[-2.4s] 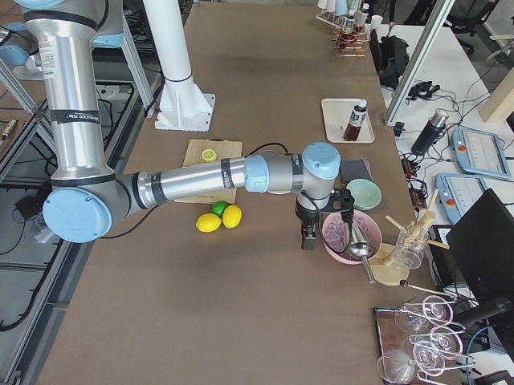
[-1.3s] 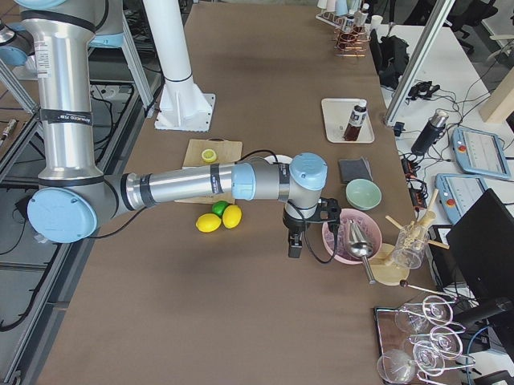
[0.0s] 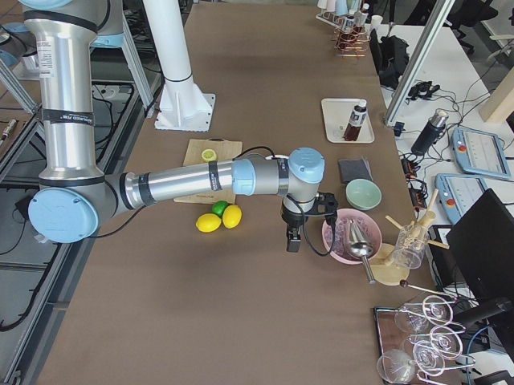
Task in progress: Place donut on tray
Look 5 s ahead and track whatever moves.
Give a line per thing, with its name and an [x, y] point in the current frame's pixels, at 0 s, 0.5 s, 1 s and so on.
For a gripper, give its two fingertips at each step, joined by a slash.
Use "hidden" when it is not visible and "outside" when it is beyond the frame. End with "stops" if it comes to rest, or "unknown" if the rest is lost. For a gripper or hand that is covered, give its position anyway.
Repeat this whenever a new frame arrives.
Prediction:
white round plate: [279, 175] [279, 175] [279, 175] [279, 175] [279, 175] [279, 173] [281, 159] [283, 146] [288, 131] [293, 116] [297, 104]
golden yellow donut: hidden hidden [277, 177] hidden hidden hidden hidden [279, 146] hidden hidden hidden
robot's left gripper: outside outside outside outside outside outside outside outside outside [306, 8]/[307, 10] [306, 34]/[308, 36]
robot's right gripper: [289, 224]/[290, 249] [291, 206]/[293, 230] [292, 185]/[295, 206] [284, 184]/[287, 204] [281, 181]/[284, 200] [281, 183]/[283, 195] [282, 184]/[283, 184] [289, 167]/[289, 167] [297, 143]/[297, 144] [299, 126]/[299, 127] [299, 119]/[299, 120]

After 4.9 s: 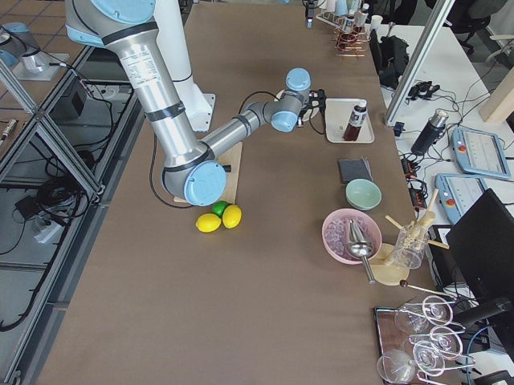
white round plate: [296, 106] [297, 99] [298, 92] [298, 87] [297, 86] [297, 85] [297, 85] [297, 86] [301, 85] [309, 85] [320, 87]
robot's left gripper: [307, 26]/[308, 28] [300, 53]/[302, 55] [296, 59]/[299, 61] [291, 68]/[292, 71] [291, 71]/[292, 73] [291, 72]/[292, 73] [291, 72]/[291, 72] [290, 72]/[290, 72] [292, 71]/[292, 71] [300, 69]/[301, 70] [308, 75]/[308, 75]
robot's right gripper: [299, 121]/[299, 121] [297, 115]/[297, 115] [297, 107]/[297, 108] [296, 102]/[296, 103] [296, 101]/[296, 102] [296, 98]/[296, 99] [296, 99]/[296, 99] [296, 95]/[296, 100] [299, 88]/[299, 105] stops

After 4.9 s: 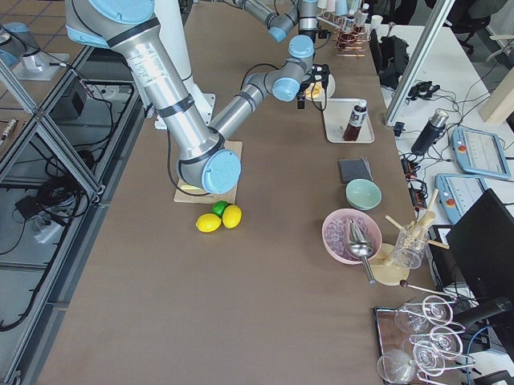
white round plate: [316, 85] [328, 92] [339, 98] [342, 102] [344, 107] [345, 110] stops
golden yellow donut: [315, 90] [328, 97] [339, 103] [342, 108] [345, 112] stops
robot's left gripper: [306, 73]/[306, 73] [318, 81]/[319, 81] [326, 91]/[327, 91] [330, 99]/[331, 99] [330, 101]/[332, 101] [328, 99]/[339, 97] [328, 82]/[341, 81] [324, 50]/[334, 50] [316, 20]/[321, 23] [304, 0]/[306, 7] outside
robot's right gripper: [301, 89]/[301, 107] [300, 91]/[299, 110] [302, 94]/[301, 113] [303, 95]/[302, 114] [303, 95]/[302, 114] [304, 96]/[303, 115] [305, 98]/[304, 117] [315, 119]/[315, 137] [315, 168]/[319, 187] [305, 217]/[311, 239] [290, 254]/[295, 280]

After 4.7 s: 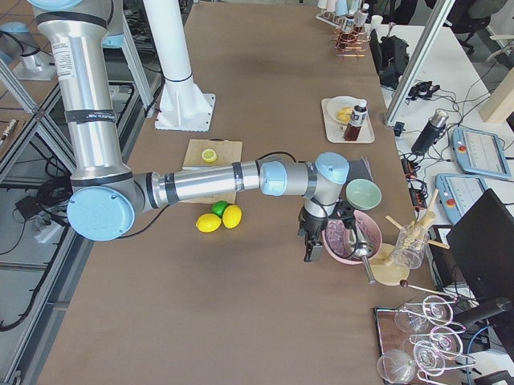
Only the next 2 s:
robot's left gripper: outside/[300, 2] outside stops
robot's right gripper: [301, 235]/[307, 259] [285, 262]/[289, 289] [281, 259]/[282, 288] [281, 256]/[282, 285] [282, 254]/[282, 283]

